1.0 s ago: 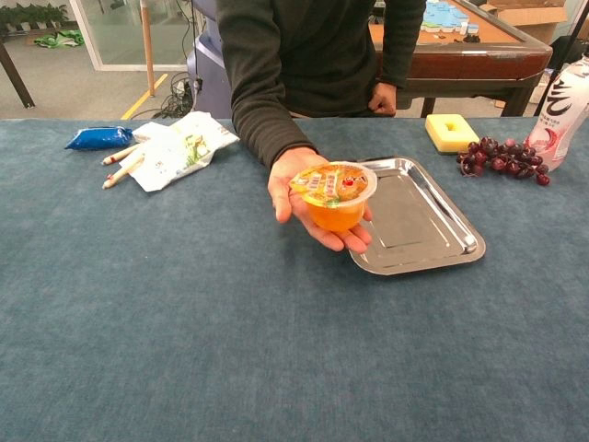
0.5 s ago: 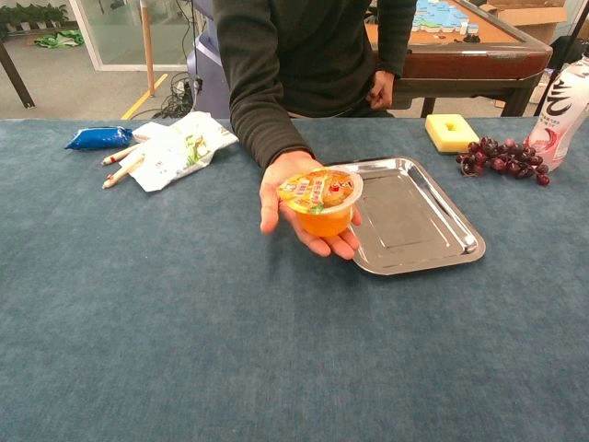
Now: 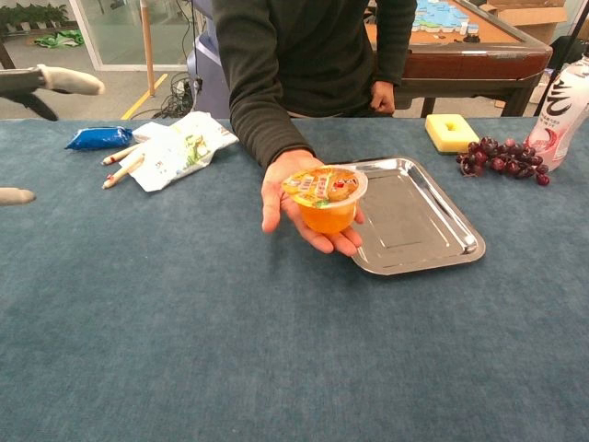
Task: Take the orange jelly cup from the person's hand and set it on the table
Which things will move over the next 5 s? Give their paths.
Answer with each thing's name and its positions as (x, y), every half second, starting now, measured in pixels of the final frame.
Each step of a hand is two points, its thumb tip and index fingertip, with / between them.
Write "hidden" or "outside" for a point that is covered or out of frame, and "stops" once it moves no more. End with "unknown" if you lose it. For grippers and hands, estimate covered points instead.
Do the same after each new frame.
orange jelly cup: (327, 197) (325, 198) (324, 199) (323, 198) (322, 196) (289, 177) (185, 146) (147, 197) (156, 214) (161, 214) (161, 214)
white robot hand: (34, 196)/(102, 89) (172, 202)/(261, 110) (262, 208)/(358, 134) (293, 224)/(384, 165) (304, 225)/(371, 188) (277, 205)/(324, 176) (178, 175)/(222, 137) (142, 226)/(181, 189) (123, 236)/(176, 170) (8, 189)/(41, 101) outside
human hand on the left: (269, 229)/(329, 250) (267, 231)/(326, 252) (267, 233)/(326, 252) (266, 233)/(324, 252) (265, 232)/(324, 251) (260, 227)/(321, 242) (270, 223)/(333, 232) (280, 225)/(341, 230) (283, 222)/(346, 226) (286, 225)/(350, 226) (285, 220)/(348, 223)

